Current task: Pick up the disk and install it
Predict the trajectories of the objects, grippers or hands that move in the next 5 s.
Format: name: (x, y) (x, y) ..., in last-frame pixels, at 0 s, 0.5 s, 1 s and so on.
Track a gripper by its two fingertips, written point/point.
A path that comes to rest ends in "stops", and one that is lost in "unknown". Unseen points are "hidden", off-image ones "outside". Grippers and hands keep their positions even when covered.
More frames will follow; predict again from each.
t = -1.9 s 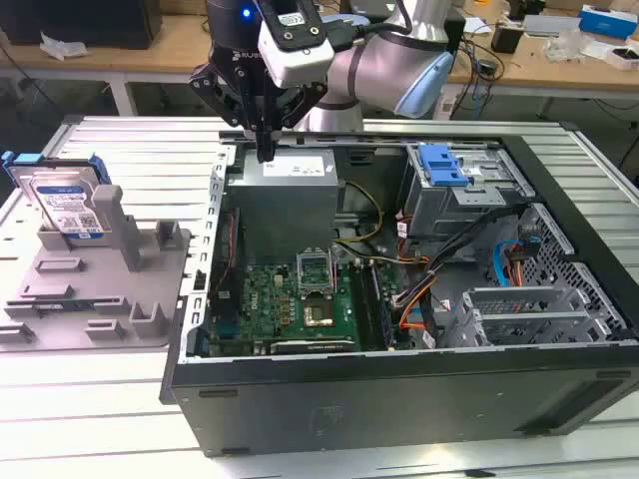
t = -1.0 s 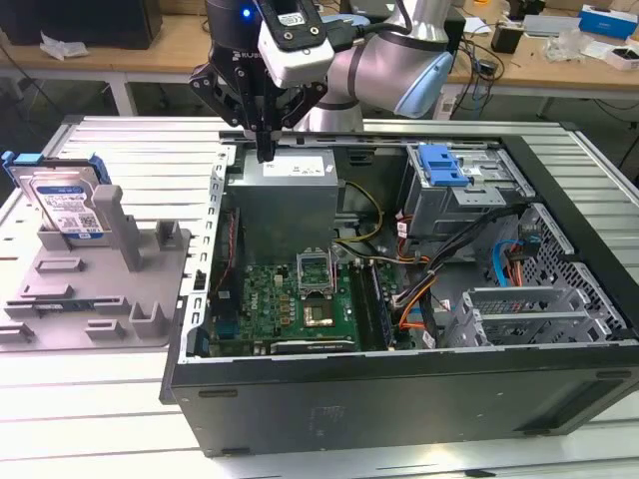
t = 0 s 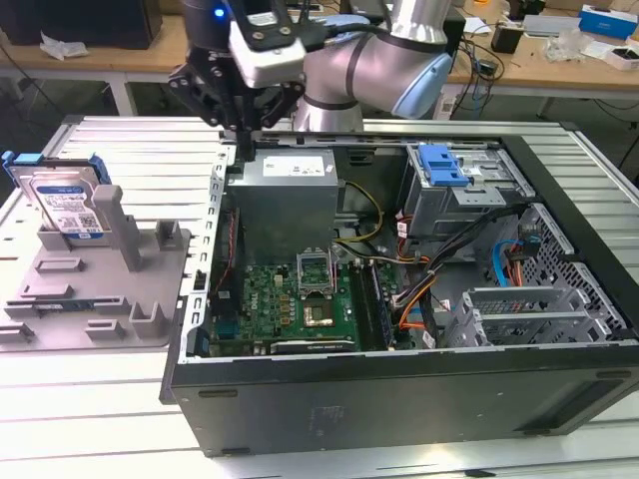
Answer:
gripper: (245, 157)/(244, 157) (224, 155)/(224, 155) (205, 152)/(205, 152) (183, 148)/(183, 148) (162, 144)/(162, 144) (140, 141)/(139, 141) (117, 137)/(116, 137) (97, 134)/(97, 134) (76, 130)/(76, 130) stops

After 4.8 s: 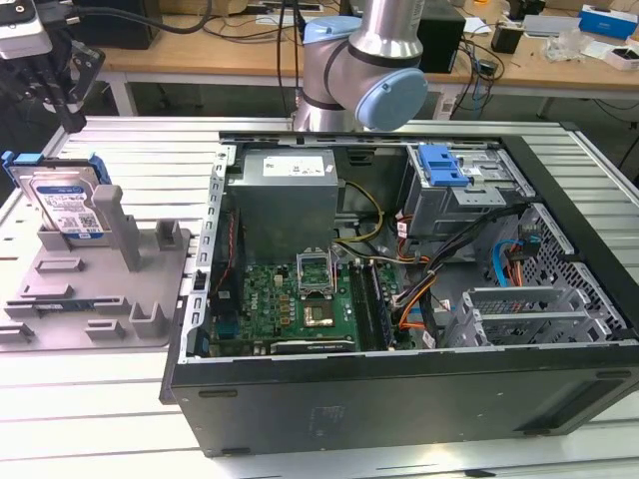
gripper: (74, 129)/(74, 129) (74, 129)/(74, 129) (74, 129)/(74, 129) (73, 129)/(73, 129) (72, 129)/(72, 129) (70, 129)/(70, 129) (70, 129)/(69, 129) (69, 129)/(68, 129) (67, 129)/(67, 129) (67, 129)/(66, 130) (77, 121)/(52, 137)

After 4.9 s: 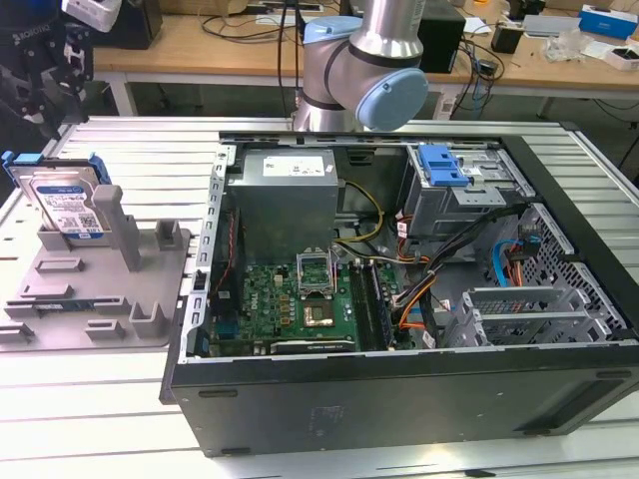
gripper: (75, 123)/(54, 136) (75, 121)/(52, 138) (73, 122)/(53, 139) (72, 123)/(55, 140) (71, 124)/(56, 142) (71, 124)/(56, 142) (69, 125)/(54, 143) (51, 127)/(35, 145) (38, 129)/(23, 147) (31, 131)/(16, 149) (30, 131)/(15, 149)

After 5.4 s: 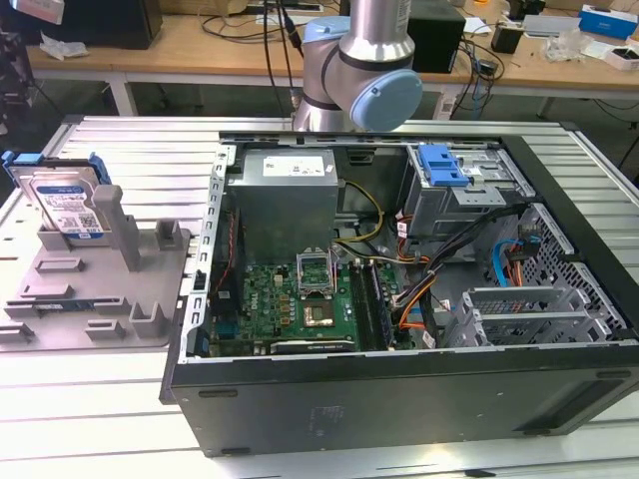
gripper: (29, 132)/(15, 150) (28, 134)/(13, 152) (27, 136)/(13, 154) (27, 138)/(13, 156) (27, 140)/(14, 157) (28, 140)/(15, 158) (29, 142)/(15, 159) (31, 145)/(17, 163) (32, 148)/(18, 166) stops

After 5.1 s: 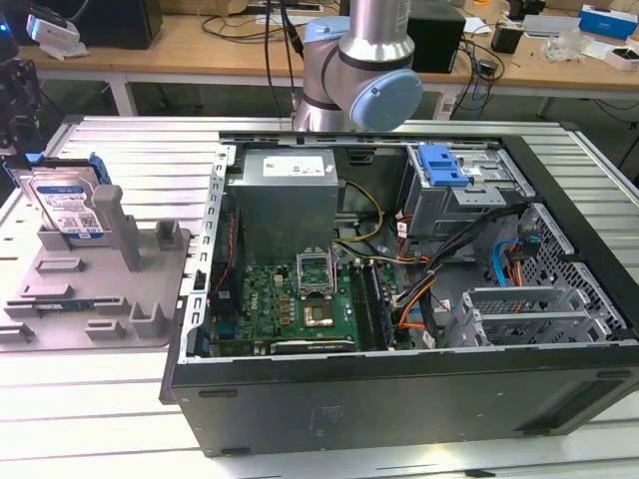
gripper: (35, 152)/(22, 169) (37, 154)/(23, 171) (36, 155)/(23, 173) (37, 158)/(24, 175) (40, 161)/(26, 178) (41, 163)/(27, 180) (42, 163)/(29, 180) (42, 163)/(29, 180) (42, 164)/(30, 182) stops

